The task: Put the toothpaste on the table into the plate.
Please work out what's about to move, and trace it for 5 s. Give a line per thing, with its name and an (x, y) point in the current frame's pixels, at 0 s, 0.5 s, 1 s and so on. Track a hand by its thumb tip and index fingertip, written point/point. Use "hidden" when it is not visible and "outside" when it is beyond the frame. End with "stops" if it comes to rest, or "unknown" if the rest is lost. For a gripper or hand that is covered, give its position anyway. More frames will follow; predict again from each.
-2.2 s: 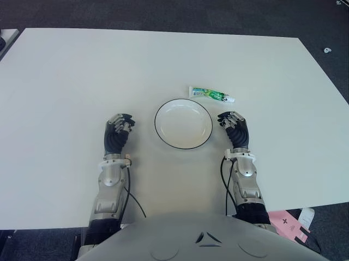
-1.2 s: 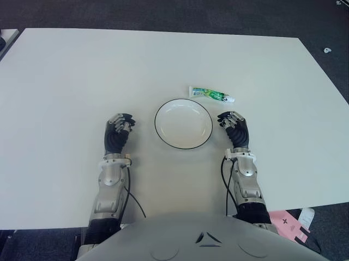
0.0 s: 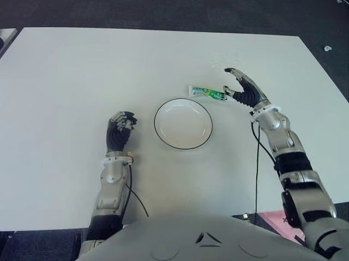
green and white toothpaste tube: (212, 94) (212, 94) (212, 94) (211, 94) (211, 94) (211, 94) (211, 94) (212, 93) (214, 92) (215, 91) (219, 91)
left robot hand: (132, 128)/(136, 121) (133, 127)/(136, 120) (133, 127)/(136, 120) (132, 127)/(136, 120) (132, 129)/(135, 121) (131, 130)/(135, 122) (130, 131)/(134, 123) (129, 131)/(133, 124) (127, 132)/(131, 124) stops
right robot hand: (225, 87)/(225, 70) (220, 79)/(219, 64) (217, 76)/(215, 63) (213, 83)/(210, 72) (211, 89)/(209, 78) (210, 94)/(208, 84) (209, 99)/(207, 88) (211, 98)/(209, 87) (213, 97)/(211, 87) (215, 95)/(214, 86) (219, 94)/(216, 85)

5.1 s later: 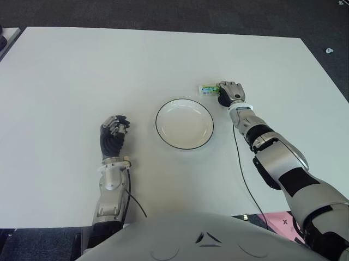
green and white toothpaste tube: (219, 91) (224, 89) (225, 84) (223, 74) (209, 67) (187, 75) (181, 95) (177, 113) (181, 123) (178, 128) (178, 130)
right robot hand: (219, 94)/(217, 85) (223, 91)/(223, 83) (222, 89)/(226, 79) (218, 79)/(225, 69) (205, 74)/(209, 62) (188, 80)/(184, 67) (183, 98)/(176, 88) (181, 114)/(170, 106) (186, 124)/(173, 111) (183, 125)/(169, 105) (185, 124)/(171, 103)

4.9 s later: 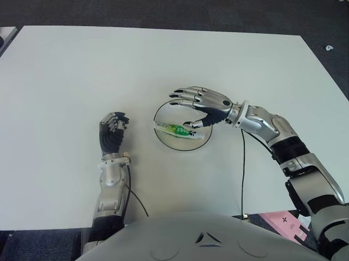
right robot hand: (184, 124)/(170, 103) (189, 123)/(175, 100) (196, 124)/(183, 97) (204, 123)/(200, 105) (219, 111)/(214, 111) (228, 108)/(220, 110) (233, 110)/(225, 112) (230, 114)/(224, 117) (229, 114)/(223, 117) (229, 112)/(223, 115) (231, 109)/(225, 113)

